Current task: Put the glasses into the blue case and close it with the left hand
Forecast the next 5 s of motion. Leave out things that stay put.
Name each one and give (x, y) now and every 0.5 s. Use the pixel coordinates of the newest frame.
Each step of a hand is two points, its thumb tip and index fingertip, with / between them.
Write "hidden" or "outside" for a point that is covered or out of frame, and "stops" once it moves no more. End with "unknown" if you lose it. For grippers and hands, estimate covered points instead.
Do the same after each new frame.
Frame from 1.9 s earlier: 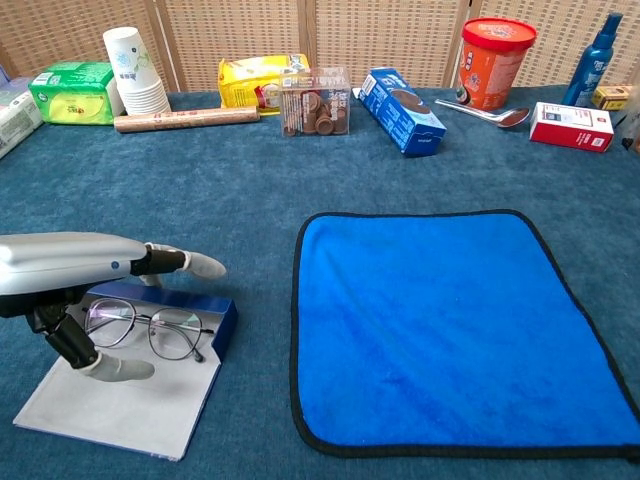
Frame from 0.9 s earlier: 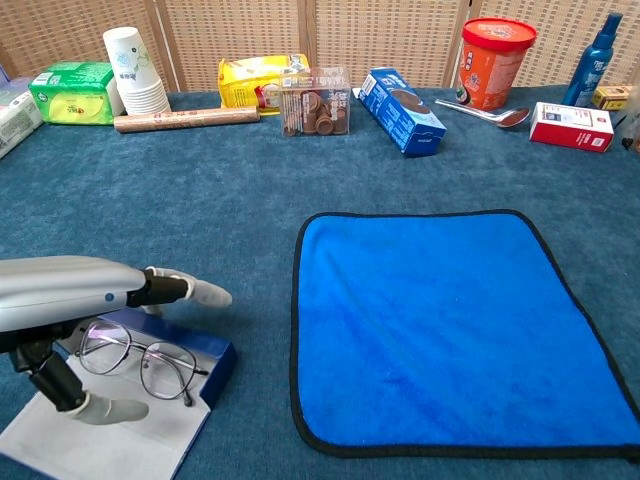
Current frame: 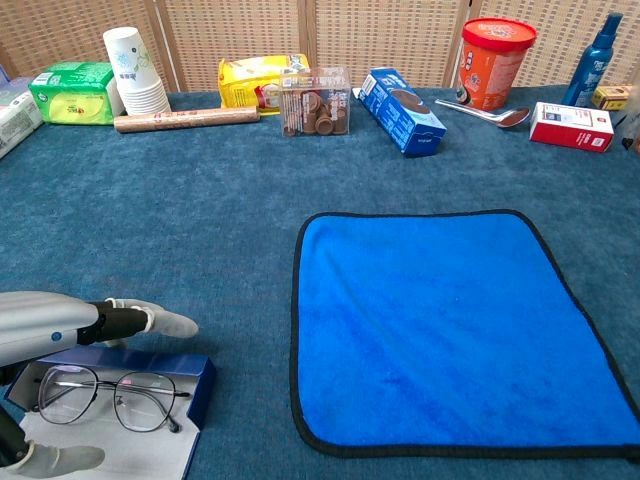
blue glasses case: (104, 420) (103, 421) (103, 421) (103, 421) (103, 421) (103, 421) (103, 421) (106, 418) (113, 409) (119, 400) (122, 391)
thin-framed glasses: (110, 399) (108, 402) (108, 402) (108, 402) (108, 402) (108, 402) (108, 402) (112, 398) (122, 388) (127, 382) (129, 380)
left robot hand: (102, 456)/(196, 330) (90, 401)/(171, 280) (34, 417)/(90, 273) (0, 470)/(29, 333) outside (0, 478)/(20, 392) (0, 478)/(59, 402) (20, 478)/(93, 407) (37, 478)/(105, 375) (48, 464)/(113, 331) (56, 431)/(123, 307)

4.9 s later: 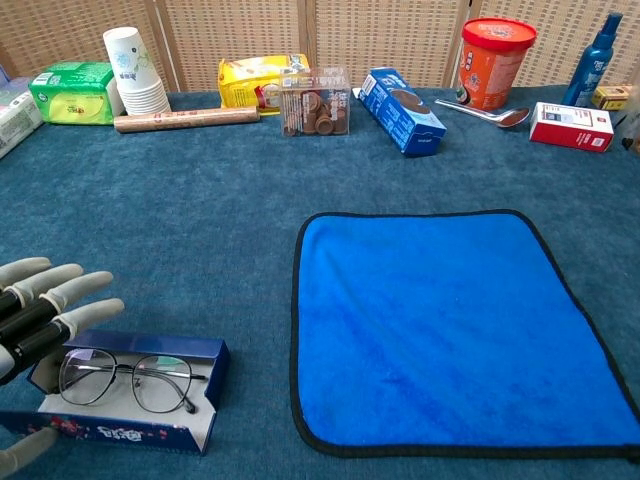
blue glasses case: (121, 392) (124, 387) (123, 386) (124, 386) (128, 362) (124, 336) (128, 321) (128, 314) stops
thin-framed glasses: (128, 381) (132, 375) (132, 375) (132, 375) (139, 356) (136, 332) hidden hidden hidden hidden hidden
left robot hand: (54, 433)/(122, 305) (65, 423)/(129, 313) (64, 425)/(79, 373) (66, 437)/(30, 418) (71, 409)/(32, 392) (82, 352)/(58, 328) (89, 313)/(94, 266) (89, 289)/(109, 223) (70, 304)/(102, 224) (73, 344)/(115, 243) (110, 345)/(146, 260)

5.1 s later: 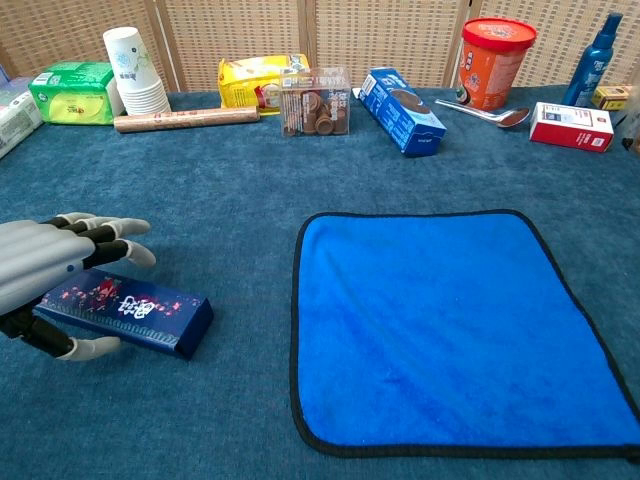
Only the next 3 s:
blue glasses case: (126, 312) (137, 299) (136, 249) (166, 243) stops
left robot hand: (118, 343)/(152, 263) (139, 322)/(145, 271) (139, 272)/(140, 220) (161, 255)/(186, 170) (119, 247)/(144, 147) (47, 257)/(73, 146) outside

